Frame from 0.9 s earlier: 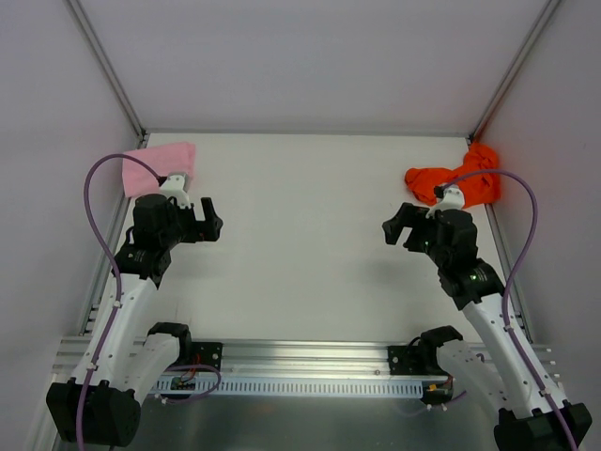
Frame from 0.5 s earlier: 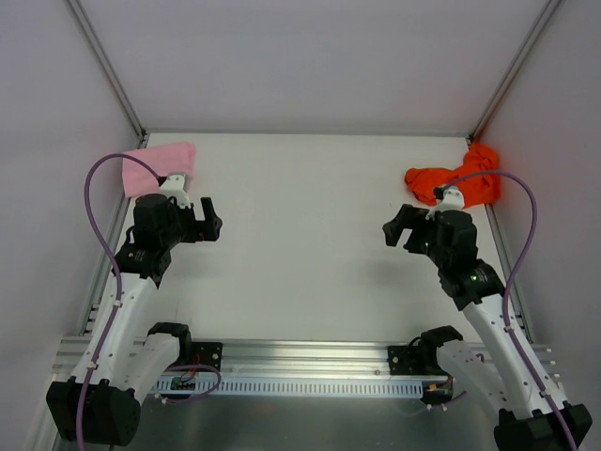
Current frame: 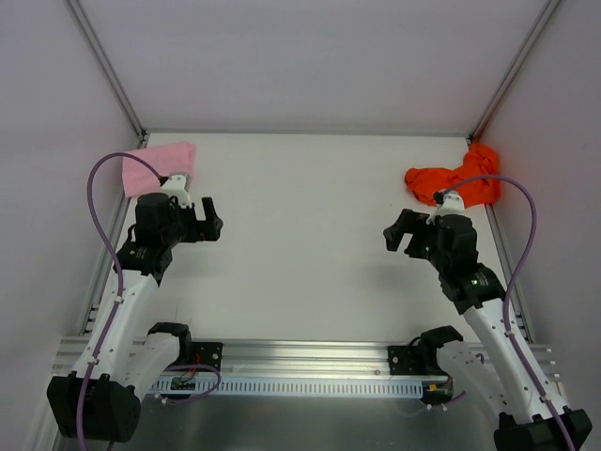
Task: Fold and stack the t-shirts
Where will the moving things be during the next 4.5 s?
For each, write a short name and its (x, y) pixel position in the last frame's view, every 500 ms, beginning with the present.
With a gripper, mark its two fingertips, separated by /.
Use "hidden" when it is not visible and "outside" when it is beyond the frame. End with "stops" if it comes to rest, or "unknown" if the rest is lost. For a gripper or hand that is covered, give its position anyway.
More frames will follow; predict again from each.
robot's left gripper: (188, 221)/(221, 221) (187, 221)/(220, 221) (177, 218)/(209, 209) (149, 208)/(173, 188) (125, 183)/(144, 160) (121, 180)/(139, 157) (117, 184)/(137, 163) (129, 187)/(145, 167) (117, 200)/(133, 178) (119, 197)/(140, 175)
robot's right gripper: (386, 230)/(417, 235) (387, 230)/(418, 234) (385, 230)/(416, 234) (370, 218)/(398, 222) (355, 199)/(381, 201) (352, 185)/(378, 188) stops

